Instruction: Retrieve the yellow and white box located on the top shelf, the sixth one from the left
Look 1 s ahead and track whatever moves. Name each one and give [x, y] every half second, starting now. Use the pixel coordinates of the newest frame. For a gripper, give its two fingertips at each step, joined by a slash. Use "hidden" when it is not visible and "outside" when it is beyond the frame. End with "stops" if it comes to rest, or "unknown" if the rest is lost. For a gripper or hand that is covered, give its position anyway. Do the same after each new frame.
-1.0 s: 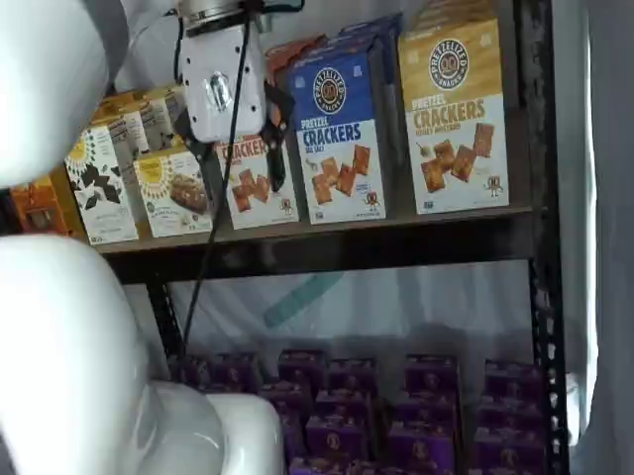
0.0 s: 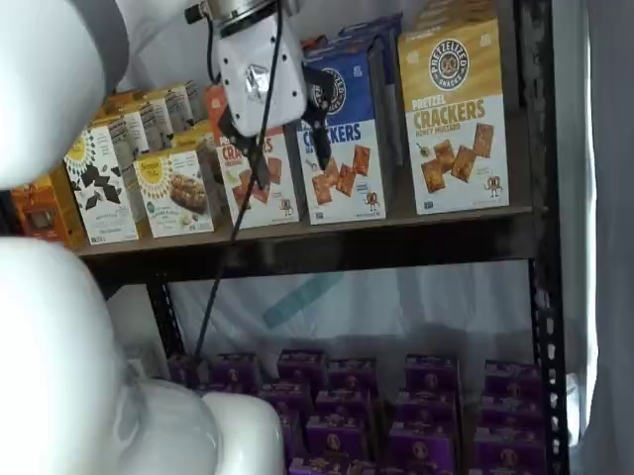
gripper: [267, 181]/[323, 165] [305, 149]/[360, 129] [338, 116]/[395, 94]

